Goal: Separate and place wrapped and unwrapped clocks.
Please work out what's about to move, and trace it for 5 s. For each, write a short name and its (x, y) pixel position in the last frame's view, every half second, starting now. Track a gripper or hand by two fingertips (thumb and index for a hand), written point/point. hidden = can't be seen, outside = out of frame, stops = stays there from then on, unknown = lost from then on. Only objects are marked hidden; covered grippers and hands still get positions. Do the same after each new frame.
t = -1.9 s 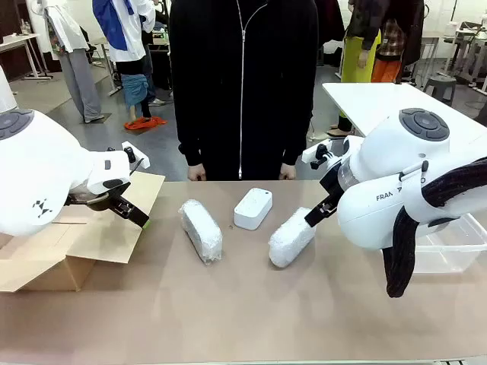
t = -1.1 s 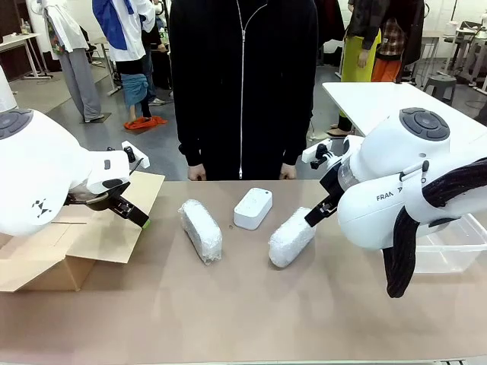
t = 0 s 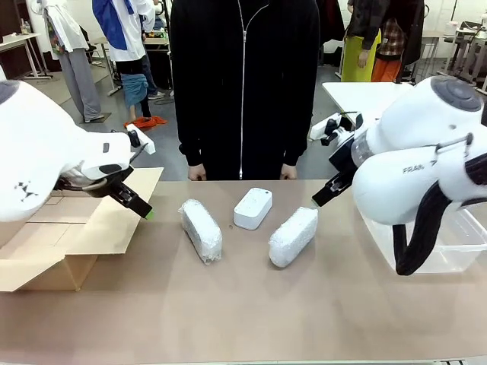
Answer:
hand on the left: (204, 180)/(196, 182) (204, 180)/(196, 182) (204, 180)/(196, 182) (204, 180)/(196, 182) (204, 180)/(196, 182) (204, 180)/(196, 182) (210, 152)/(201, 158) (215, 124)/(205, 135) (217, 118)/(205, 134) (216, 127)/(201, 148) (217, 130)/(199, 154)
robot's left gripper: (147, 213)/(123, 194) (113, 193)/(92, 171) (78, 164)/(64, 137) (41, 137)/(35, 108) (26, 128)/(22, 100) (2, 129)/(5, 98) stops
robot's right gripper: (341, 181)/(317, 200) (348, 162)/(330, 183) (364, 140)/(351, 159) (389, 132)/(384, 151) (427, 112)/(428, 132) stops

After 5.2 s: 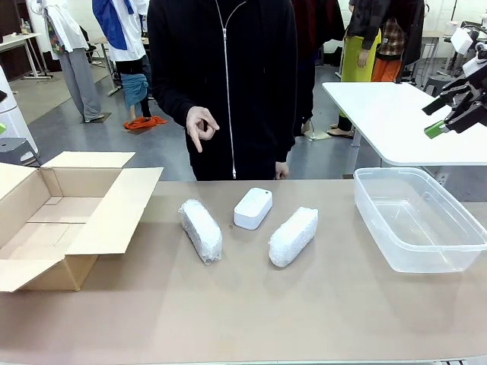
hand on the left: (218, 129)/(200, 151) (221, 127)/(202, 150) (223, 127)/(204, 150) (224, 126)/(206, 148) (225, 126)/(208, 148) (226, 128)/(208, 150) stops
robot's left gripper: (2, 131)/(4, 100) (12, 135)/(15, 104) (52, 144)/(57, 113) (100, 157)/(102, 129) (145, 143)/(120, 128) (171, 152)/(137, 146) (195, 171)/(158, 171) (210, 186)/(174, 190) (216, 191)/(182, 199) (217, 204)/(184, 215) (216, 217)/(184, 226)

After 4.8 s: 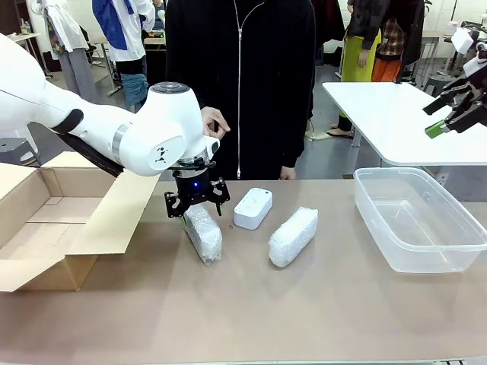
bubble-wrapped clock: (202, 231) (202, 231) (202, 231) (202, 231) (202, 232) (202, 234) (202, 236) (191, 223) (182, 202) (174, 188) (173, 185)
hand on the left: (229, 130)/(211, 151) (228, 130)/(211, 151) (228, 130)/(210, 151) (228, 130)/(210, 151) (227, 131)/(208, 152) (226, 129)/(207, 150) (224, 124)/(205, 144) (216, 106)/(209, 117) (203, 141)/(195, 150) (199, 170)/(192, 174) (201, 179)/(194, 182)
robot's left gripper: (218, 213)/(185, 223) (213, 220)/(181, 230) (216, 221)/(184, 230) (215, 220)/(183, 230) (207, 224)/(188, 228) (200, 227)/(197, 227) (212, 229)/(197, 229) (198, 219)/(196, 219) (195, 196)/(183, 195) (186, 177)/(176, 176) (192, 177)/(172, 175)

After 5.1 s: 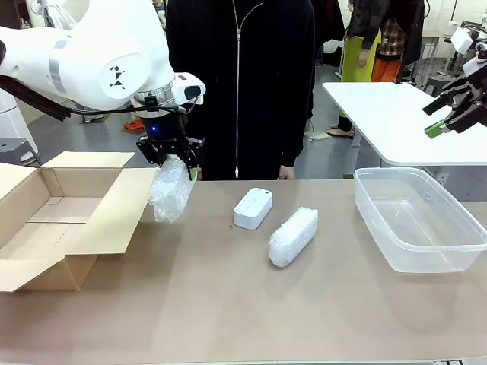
bubble-wrapped clock: (173, 186) (173, 186) (173, 186) (163, 180) (128, 169) (87, 168) (59, 176) (44, 184) (50, 189) (56, 195) (71, 200)
robot's left gripper: (192, 177)/(172, 175) (192, 177)/(172, 175) (192, 177)/(172, 175) (190, 176)/(171, 174) (151, 158)/(132, 155) (106, 159)/(87, 156) (76, 169)/(57, 166) (71, 174)/(53, 170) (76, 184)/(60, 181) (81, 188)/(65, 185) (84, 190)/(62, 185)

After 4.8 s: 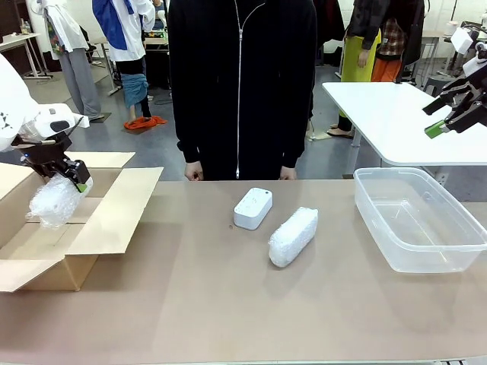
bubble-wrapped clock: (60, 198) (86, 204) (93, 206) stops
robot's left gripper: (83, 189)/(64, 185) (85, 190)/(60, 185) (87, 188)/(58, 182) (88, 181)/(58, 177) (92, 172)/(59, 169) (92, 173)/(59, 170) (92, 173)/(59, 170) (92, 173)/(59, 170) (87, 170)/(56, 164) (56, 165)/(32, 149) (32, 157)/(23, 134)

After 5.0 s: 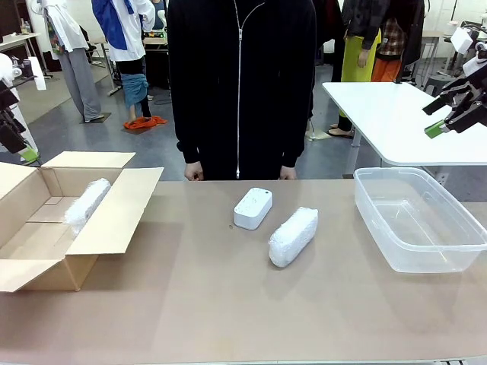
hand on the left: (201, 179)/(193, 181) (201, 179)/(193, 181) (201, 179)/(193, 181) (201, 179)/(193, 181) (201, 180)/(193, 181) (200, 180)/(192, 181) (199, 180)/(192, 182) (192, 181)/(184, 183) (188, 181)/(180, 183) (191, 181)/(183, 183) (196, 181)/(188, 182)
hand on the right: (281, 179)/(288, 180) (281, 179)/(288, 180) (281, 179)/(288, 180) (280, 179)/(288, 180) (281, 166)/(290, 168) (281, 144)/(294, 147) (282, 122)/(298, 126) (263, 142)/(292, 156) (261, 142)/(290, 156) (263, 143)/(292, 158) (267, 143)/(294, 160)
robot's left gripper: (32, 157)/(23, 134) (41, 163)/(40, 139) (33, 171)/(35, 148) (30, 174)/(34, 152) (34, 176)/(40, 154) (34, 164)/(40, 139) stops

